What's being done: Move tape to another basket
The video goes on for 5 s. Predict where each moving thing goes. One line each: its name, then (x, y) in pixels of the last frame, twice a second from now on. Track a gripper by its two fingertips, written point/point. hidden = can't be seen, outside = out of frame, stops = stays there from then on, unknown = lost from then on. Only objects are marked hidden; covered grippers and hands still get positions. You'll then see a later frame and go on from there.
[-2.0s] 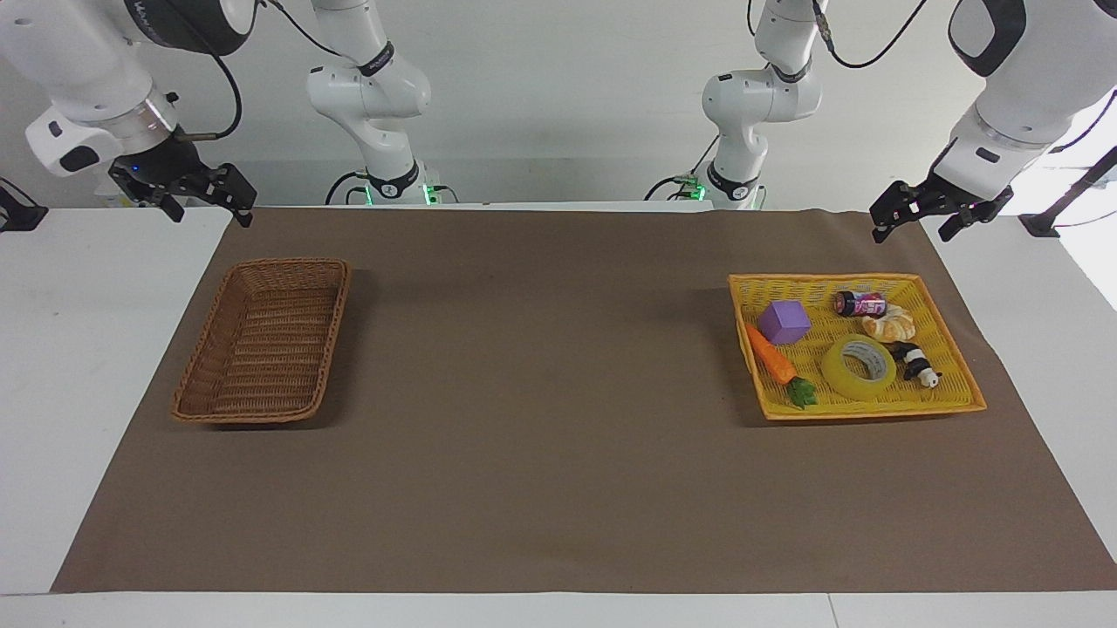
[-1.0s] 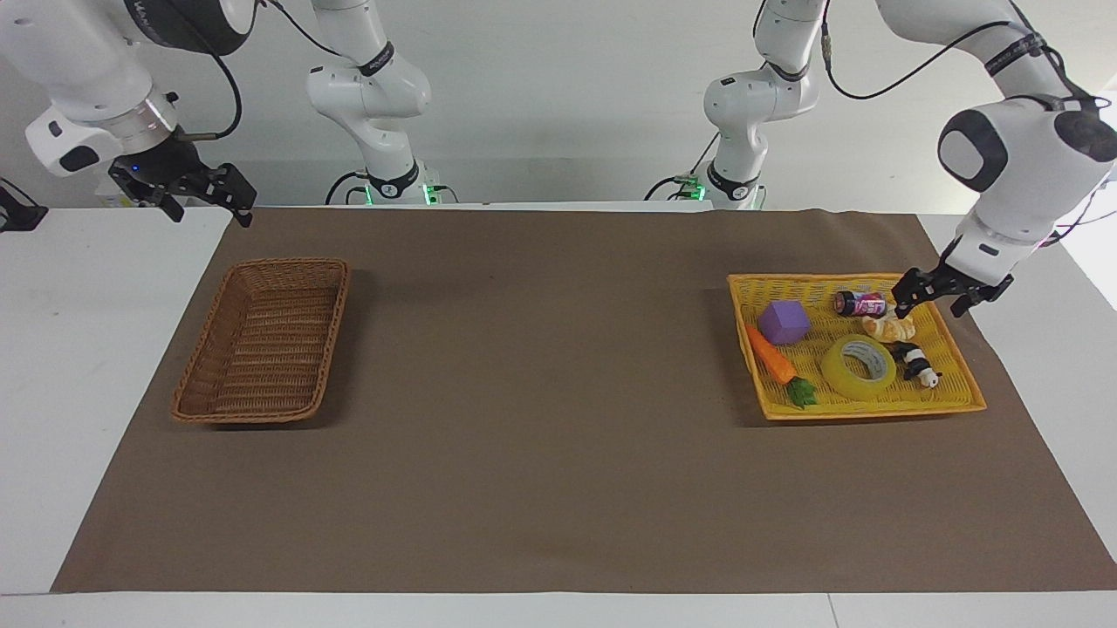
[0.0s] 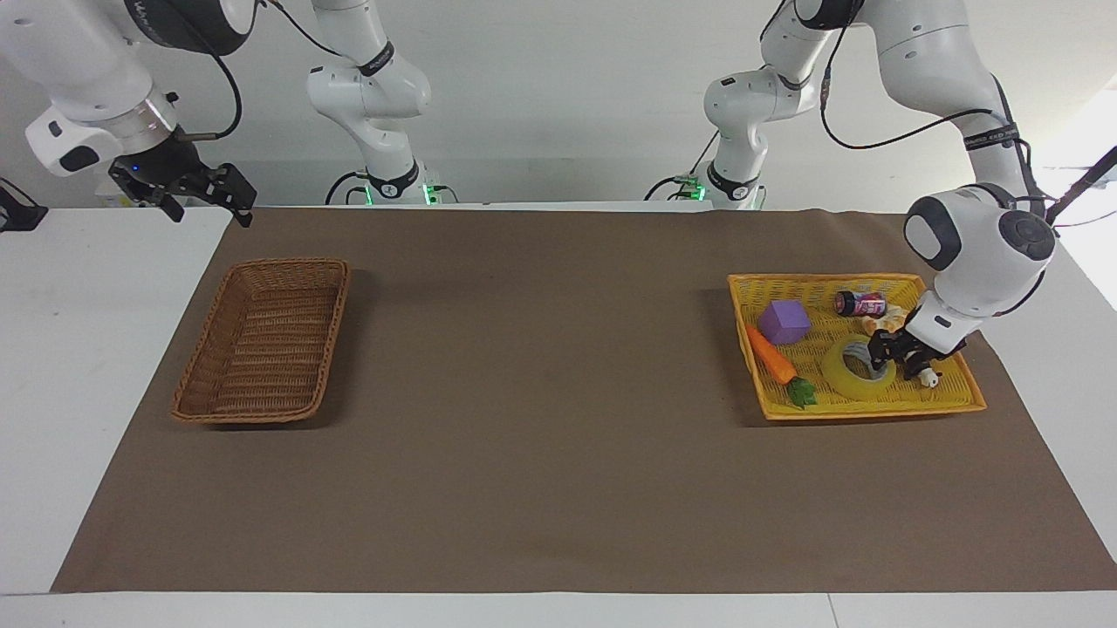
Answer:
yellow tape roll: (859, 366) (859, 366) (855, 366) (856, 358) (706, 332) (640, 310) stops
robot's left gripper: (878, 367)/(912, 367) (864, 370)/(892, 370) (870, 375)/(881, 375) (879, 367)/(890, 367) (710, 339)/(721, 339) (655, 321)/(666, 321) stops
robot's right gripper: (182, 217)/(246, 222) (182, 217)/(246, 222) (182, 217)/(246, 222) (182, 217)/(246, 222) (182, 217)/(246, 222) (182, 217)/(246, 222) (211, 227)/(274, 222) (361, 280)/(397, 256) (512, 326)/(542, 305) (572, 317)/(596, 301) (592, 309)/(620, 291)

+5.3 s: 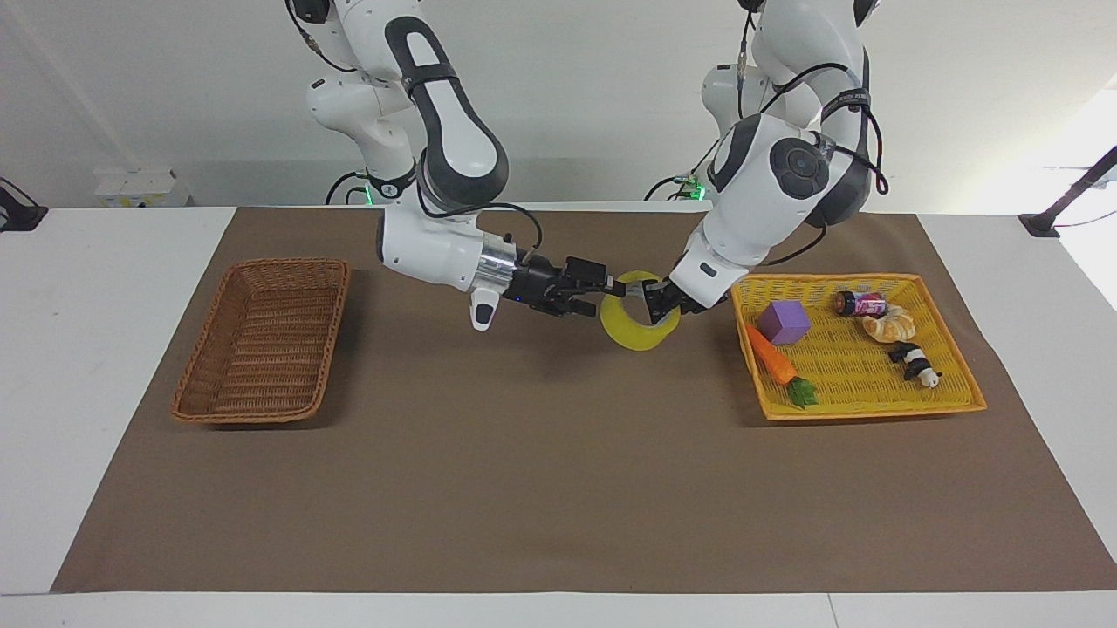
yellow tape roll: (639, 310) (639, 310) (639, 311) (635, 314) (564, 333) (382, 326) (299, 314) (290, 315) (290, 319) (287, 321) (273, 326)
robot's left gripper: (655, 320)/(666, 320) (655, 320)/(666, 320) (654, 320)/(665, 320) (677, 281)/(717, 279) (857, 263)/(908, 256) (932, 257)/(982, 246) (942, 256)/(991, 243) (904, 241)/(959, 232) (894, 249)/(950, 241) (886, 255)/(941, 245) (868, 257)/(923, 248)
robot's right gripper: (595, 310)/(623, 291) (606, 309)/(630, 294) (611, 309)/(627, 297) (608, 312)/(624, 301) (560, 329)/(575, 318) (338, 323)/(346, 312) (266, 311)/(275, 299) (265, 311)/(274, 299) (267, 319)/(277, 307) (265, 324)/(277, 310) (242, 329)/(268, 305)

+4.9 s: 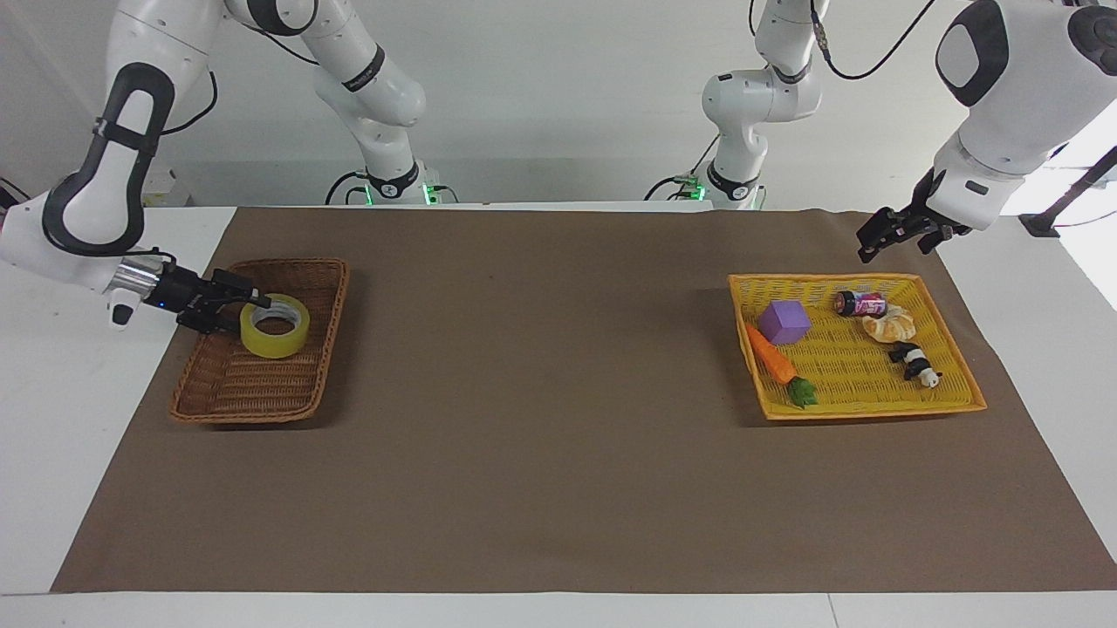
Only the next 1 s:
robot's right gripper: (245, 329)/(270, 305) (207, 321)/(250, 294) (205, 258)/(262, 246)

